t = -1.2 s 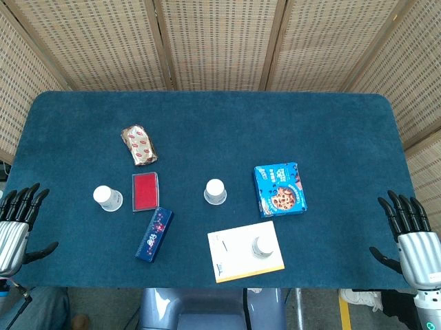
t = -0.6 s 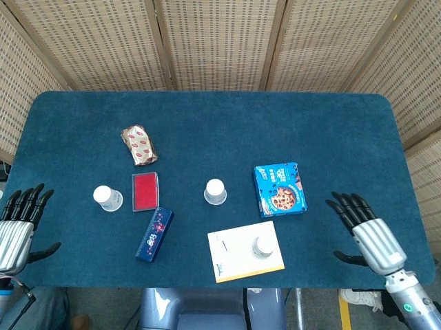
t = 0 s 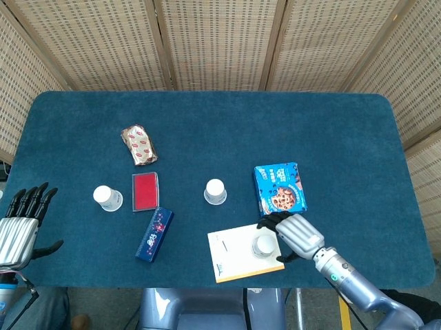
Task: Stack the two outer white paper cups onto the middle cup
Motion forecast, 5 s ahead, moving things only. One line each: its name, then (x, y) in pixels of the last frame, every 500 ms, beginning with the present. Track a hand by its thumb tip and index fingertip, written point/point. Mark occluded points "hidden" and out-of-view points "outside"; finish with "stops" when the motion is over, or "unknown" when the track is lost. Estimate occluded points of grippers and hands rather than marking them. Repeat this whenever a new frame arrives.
white paper cup: (263, 247) (263, 247) (254, 232) (236, 204) (223, 190) (218, 187) (215, 190) stops
left robot hand: (63, 241)/(56, 188) (63, 243)/(58, 190) (63, 241)/(58, 189) (62, 238)/(56, 185) (61, 235)/(54, 182) (60, 233)/(52, 181) (60, 233)/(53, 181) (64, 229)/(60, 178) (84, 216)/(89, 168) (97, 209)/(107, 172) (100, 207)/(109, 184)
right robot hand: (277, 258)/(258, 227) (267, 257)/(252, 234) (256, 241)/(247, 224) (238, 212)/(230, 195) (223, 197)/(216, 181) (217, 196)/(207, 174) (220, 201)/(197, 157) (269, 206)/(250, 161) (317, 224)/(307, 178) (332, 232)/(327, 184) (334, 230)/(330, 182)

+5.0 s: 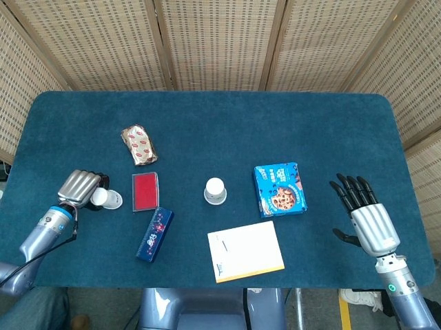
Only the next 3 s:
white paper cup: (106, 198) (126, 179) (192, 173) (212, 183) (216, 186) stops
left robot hand: (99, 208)/(107, 186) (116, 190)/(126, 166) (182, 183)/(198, 159) (203, 192)/(220, 170) (208, 195)/(227, 172) (206, 192)/(233, 154) (133, 196)/(137, 146)
right robot hand: (333, 230)/(330, 182) (335, 228)/(333, 180) (340, 225)/(341, 176) (344, 223)/(347, 173) (346, 222)/(349, 172) (347, 222)/(353, 172) (353, 224)/(358, 174)

